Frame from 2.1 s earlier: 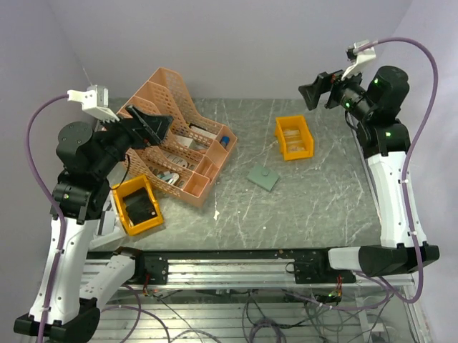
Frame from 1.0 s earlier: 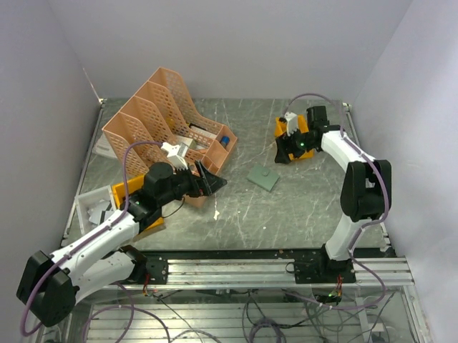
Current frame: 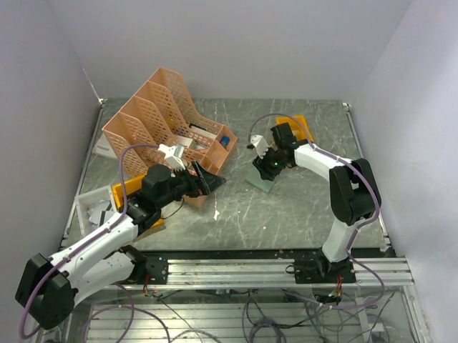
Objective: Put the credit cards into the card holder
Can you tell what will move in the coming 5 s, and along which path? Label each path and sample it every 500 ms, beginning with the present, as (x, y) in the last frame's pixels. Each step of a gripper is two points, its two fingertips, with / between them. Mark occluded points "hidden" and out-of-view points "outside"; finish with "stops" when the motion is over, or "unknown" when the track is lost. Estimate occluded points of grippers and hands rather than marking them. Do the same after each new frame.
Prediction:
green card holder: (261, 179) (260, 177) (255, 185) (251, 192) (247, 197) (247, 198) (249, 204) (261, 207) (272, 213) (273, 214) (269, 212)
robot's left gripper: (210, 181)/(224, 179) (212, 184)/(225, 181) (226, 197)/(239, 196) (240, 197)/(249, 196) (235, 200)/(248, 197) (239, 199)/(241, 198) (239, 207)/(239, 207) (245, 212)/(245, 212) (258, 210)/(258, 210) (258, 212)/(258, 212) (253, 208)/(253, 208)
robot's right gripper: (262, 178)/(267, 170) (262, 173)/(263, 172) (261, 178)/(262, 177) (256, 189)/(257, 188) (254, 190)/(254, 189) (256, 190)/(257, 189) (266, 187)/(266, 186) (287, 190)/(288, 189) (282, 187)/(290, 173) (268, 211)/(268, 206) (265, 213)/(268, 198)

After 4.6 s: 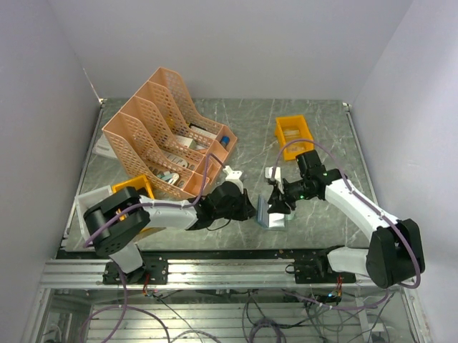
green card holder: (273, 214) (268, 212) (263, 210) (259, 207) (263, 207) (263, 207) (261, 207) (258, 208) (254, 209) stops
robot's left gripper: (257, 212)/(257, 212) (253, 207)/(253, 207) (252, 208)/(252, 208) (227, 214)/(238, 213) (245, 200)/(256, 202) (259, 207)/(273, 211) (249, 212)/(256, 214) (246, 212)/(252, 213) (236, 214)/(247, 215) (243, 201)/(244, 201) (241, 212)/(241, 212)
robot's right gripper: (268, 211)/(268, 204) (265, 211)/(267, 197) (262, 210)/(265, 197) (268, 207)/(272, 196) (276, 203)/(276, 202) (276, 205)/(276, 204) (271, 204)/(271, 203) (263, 203)/(264, 202) (254, 200)/(254, 199) (242, 205)/(242, 205) (259, 195)/(261, 192)

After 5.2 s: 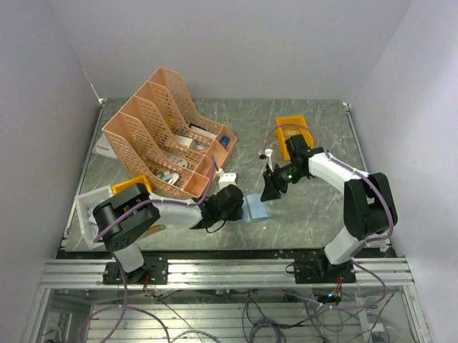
robot's left gripper: (241, 211)/(242, 211) (243, 210)/(244, 210) (242, 211)/(243, 211) (238, 206)/(245, 206) (233, 207)/(244, 207) (242, 206)/(247, 206) (234, 206)/(242, 206) (232, 213)/(241, 212) stops
robot's right gripper: (261, 200)/(263, 195) (268, 201)/(274, 190) (273, 200)/(275, 198) (265, 195)/(266, 194) (262, 195)/(262, 194) (264, 193)/(264, 192) (276, 198)/(281, 192) (266, 191)/(269, 184) (261, 210)/(262, 209) stops

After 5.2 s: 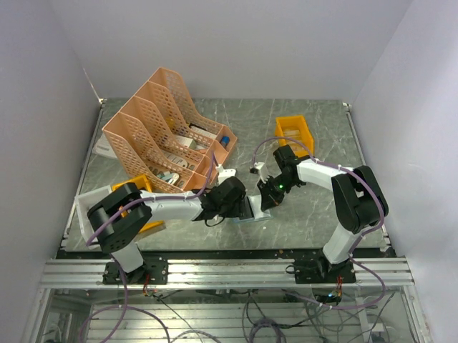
green card holder: (253, 208) (254, 208) (258, 208) stops
robot's left gripper: (234, 211)/(246, 211) (237, 211)/(249, 211) (250, 208)/(261, 207) (266, 201)/(276, 200) (265, 194)/(275, 194) (237, 206)/(247, 205) (242, 210)/(249, 209) (247, 208)/(254, 207) stops
robot's right gripper: (262, 209)/(262, 209) (262, 209)/(263, 208) (263, 208)/(264, 207) (271, 197)/(273, 195) (275, 187)/(277, 185) (260, 207)/(260, 206) stops

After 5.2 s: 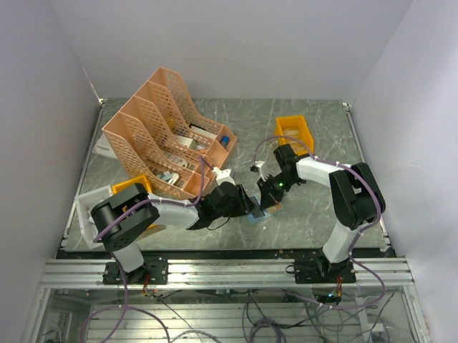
green card holder: (262, 207) (268, 207) (272, 204) (271, 203) (270, 203) (267, 204) (263, 205) stops
yellow bin with tan cards: (294, 137) (294, 137) (294, 137) (294, 137) (294, 137) (294, 137) (294, 137) (294, 137) (294, 137) (296, 140) (297, 146)
robot's left gripper: (249, 207)/(256, 206) (256, 202)/(263, 201) (275, 194)/(282, 193) (276, 193)/(283, 193) (234, 184)/(247, 185) (221, 188)/(234, 189) (219, 182)/(236, 184) (206, 155)/(229, 160) (184, 168)/(209, 175) (181, 174)/(205, 180) (182, 174)/(206, 180)
robot's right gripper: (260, 209)/(261, 208) (262, 198)/(263, 196) (283, 182)/(284, 181) (290, 183)/(291, 182) (290, 192)/(292, 191) (285, 198)/(286, 196) (286, 181)/(289, 175) (298, 148)/(303, 124) (294, 145)/(290, 129) (295, 154)/(290, 139) (291, 165)/(286, 151)

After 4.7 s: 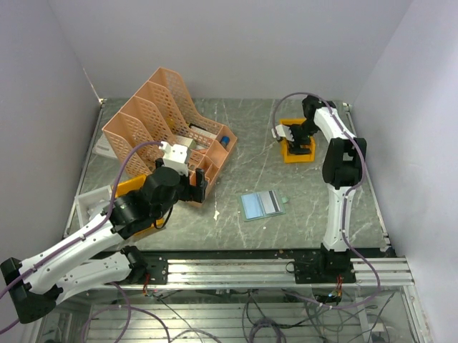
yellow bin with tan cards: (297, 141) (297, 148) (298, 152) (298, 155) (298, 160) stops
robot's left gripper: (181, 174)/(205, 180) (183, 175)/(208, 181) (189, 177)/(212, 183) stops
robot's right gripper: (295, 157)/(290, 142) (291, 169)/(288, 155) (294, 167)/(292, 159) (293, 164)/(292, 161) (293, 168)/(292, 166) (295, 173)/(295, 170) (296, 177)/(295, 175) (296, 171)/(296, 170) (296, 175)/(296, 174) (298, 157)/(298, 156) (298, 153)/(298, 152)

